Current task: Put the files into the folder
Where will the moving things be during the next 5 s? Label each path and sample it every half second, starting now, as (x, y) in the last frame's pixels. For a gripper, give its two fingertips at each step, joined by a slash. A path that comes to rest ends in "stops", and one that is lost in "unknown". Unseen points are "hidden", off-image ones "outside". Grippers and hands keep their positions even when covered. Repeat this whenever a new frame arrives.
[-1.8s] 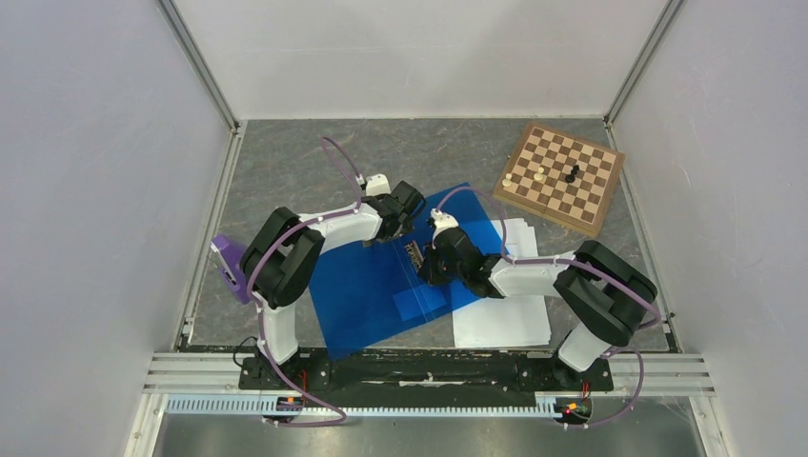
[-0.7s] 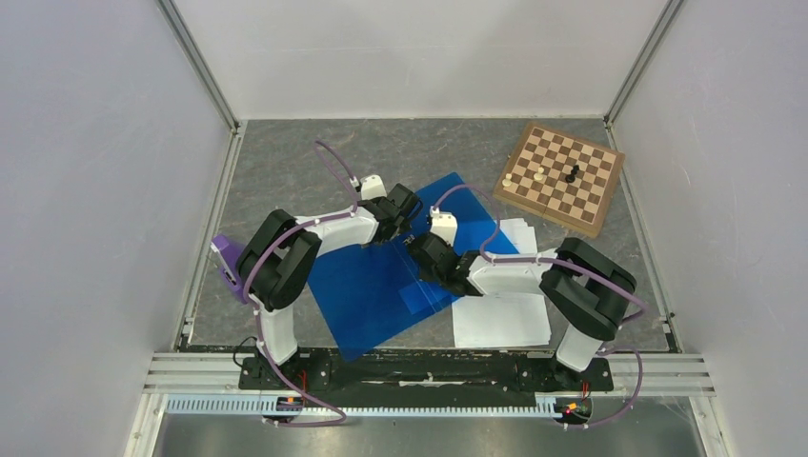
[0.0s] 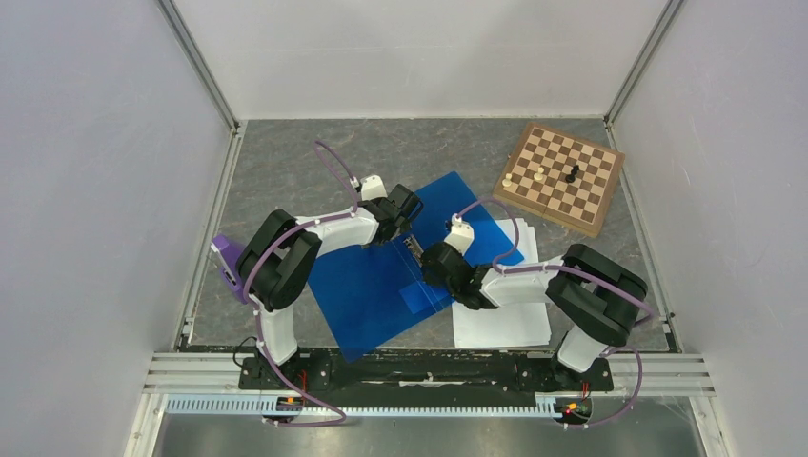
robot's right gripper: (426, 267)/(428, 268) (426, 255)/(430, 256) (418, 279)/(419, 279) (422, 270)/(428, 269) (417, 267)/(420, 266) (417, 267)/(419, 267) (422, 264)/(423, 264) (437, 268)/(442, 267) (413, 281)/(419, 279) (419, 288)/(432, 282) (422, 272)/(432, 267)

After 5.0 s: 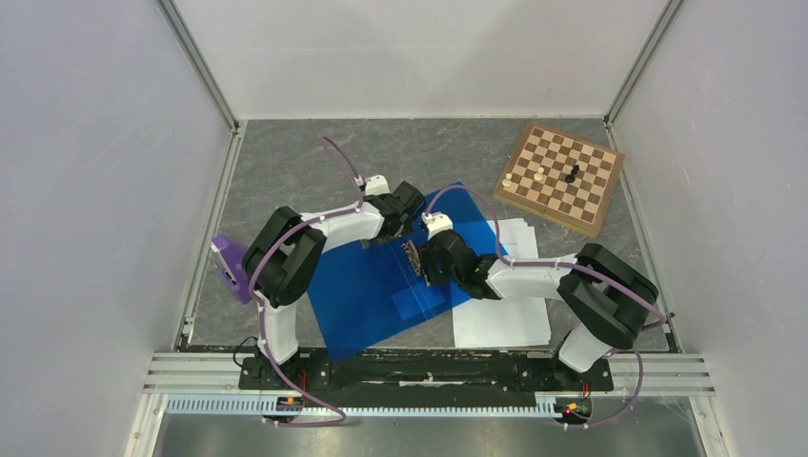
robot's right gripper: (421, 272)/(432, 267) (419, 271)/(427, 269) (412, 265)/(419, 263) (416, 267)/(421, 266) (417, 268)/(419, 268) (419, 269)/(422, 268) (423, 267)/(426, 268) (428, 268)/(434, 268) (420, 261)/(434, 254) (409, 253)/(415, 249) (410, 273)/(419, 266)

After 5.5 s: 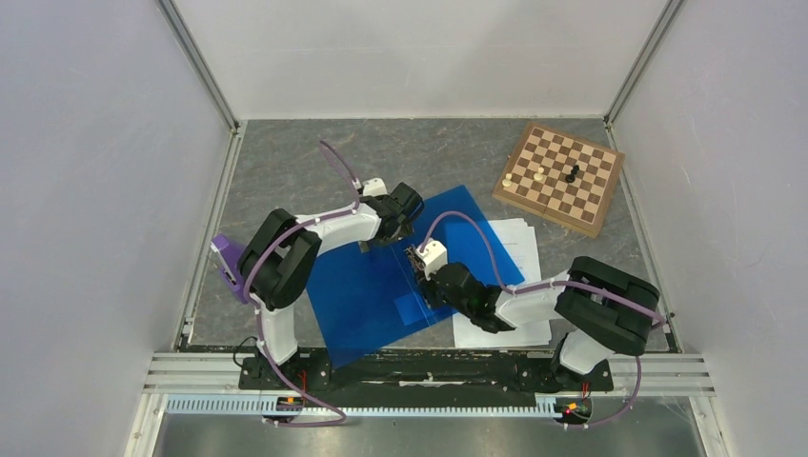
robot's right gripper: (415, 288)/(422, 281) (415, 293)/(423, 286) (415, 294)/(423, 288) (410, 257)/(421, 252) (418, 268)/(424, 265) (418, 273)/(422, 272) (419, 274)/(421, 273) (420, 275)/(423, 274) (422, 276)/(424, 275) (424, 274)/(430, 273) (426, 273)/(433, 271)

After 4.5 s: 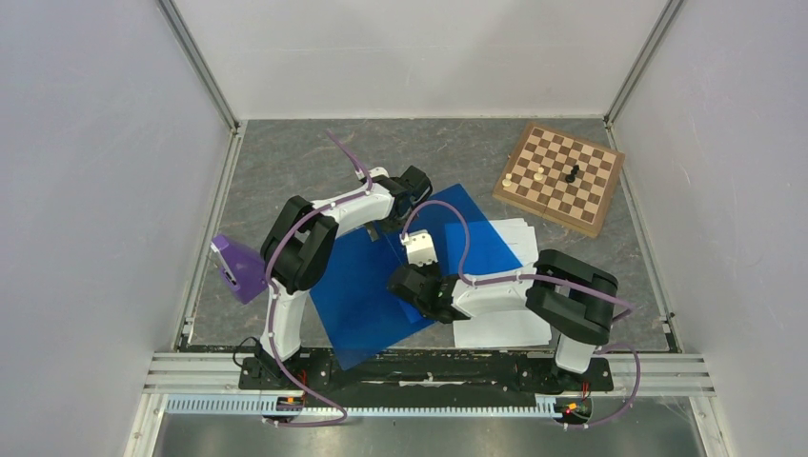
blue folder: (403, 271) (405, 269) (405, 269) (405, 269) (405, 268) (405, 268) (405, 268) (405, 269) (405, 269) (405, 269) (386, 245)
robot's left gripper: (375, 240)/(399, 228) (374, 240)/(399, 227) (374, 239)/(399, 227) (376, 237)/(401, 229) (371, 214)/(400, 207) (343, 214)/(377, 207) (338, 245)/(371, 240) (338, 252)/(370, 244) (329, 258)/(362, 250) stops
robot's right gripper: (424, 274)/(429, 273) (426, 273)/(433, 271) (425, 272)/(436, 269) (426, 278)/(440, 272) (418, 273)/(420, 272) (394, 238)/(396, 236) (384, 240)/(392, 234) (412, 236)/(425, 227) (420, 254)/(432, 245) (415, 254)/(423, 250) (407, 246)/(412, 245)

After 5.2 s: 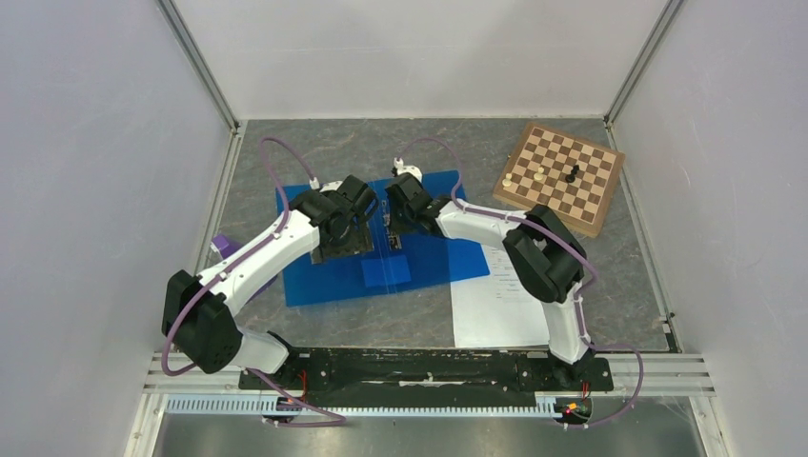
stack of white papers: (496, 283) (496, 283) (496, 283) (496, 283) (496, 283) (496, 282) (492, 282) (484, 282) (495, 281) (490, 262) (478, 236)
robot's left gripper: (328, 260)/(361, 252) (325, 259)/(358, 250) (346, 260)/(378, 252) (412, 288)/(443, 292) (433, 302)/(463, 310) (435, 289)/(462, 294) (440, 287)/(456, 291) (442, 289)/(456, 292) (462, 295)/(475, 298) (451, 292)/(477, 299) (421, 224)/(445, 227)
robot's right gripper: (393, 226)/(397, 225) (383, 221)/(388, 221) (378, 218)/(410, 217) (482, 237)/(516, 243) (522, 269)/(556, 282) (521, 275)/(552, 291) (501, 269)/(527, 283) (485, 280)/(508, 291) (489, 294)/(500, 298) (506, 272)/(510, 273) (485, 241)/(487, 241)

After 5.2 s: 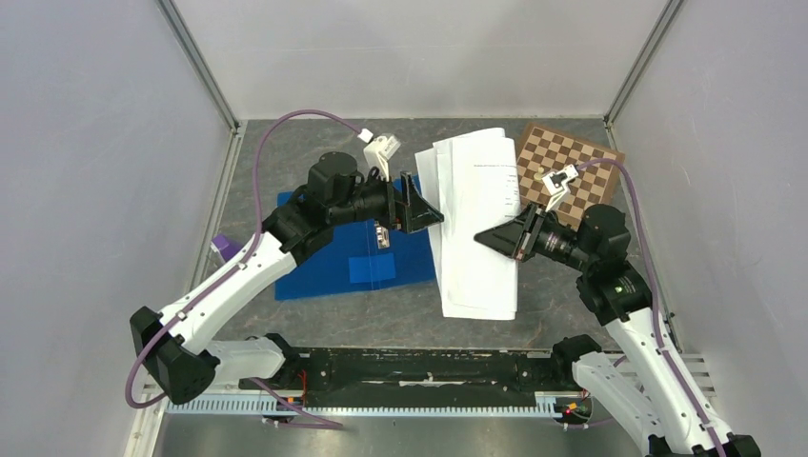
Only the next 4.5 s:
stack of white papers: (472, 223) (468, 221) (463, 218) (460, 217) (453, 223) (445, 211) (446, 205) (442, 205) (444, 205) (450, 206)
robot's left gripper: (422, 209)/(442, 216) (426, 206)/(442, 216) (434, 210)/(444, 217) (444, 209)/(448, 211) (443, 217)/(443, 217) (434, 193)/(434, 193) (442, 212)/(442, 212) (435, 213)/(435, 213) (425, 215)/(425, 215) (416, 208)/(416, 208)
robot's right gripper: (476, 235)/(478, 235) (473, 231)/(475, 230) (468, 231)/(471, 231) (463, 233)/(465, 232) (452, 231)/(468, 227) (480, 183)/(500, 180) (497, 166)/(494, 165) (497, 171)/(488, 152) (480, 203)/(463, 174) (478, 209)/(471, 193)

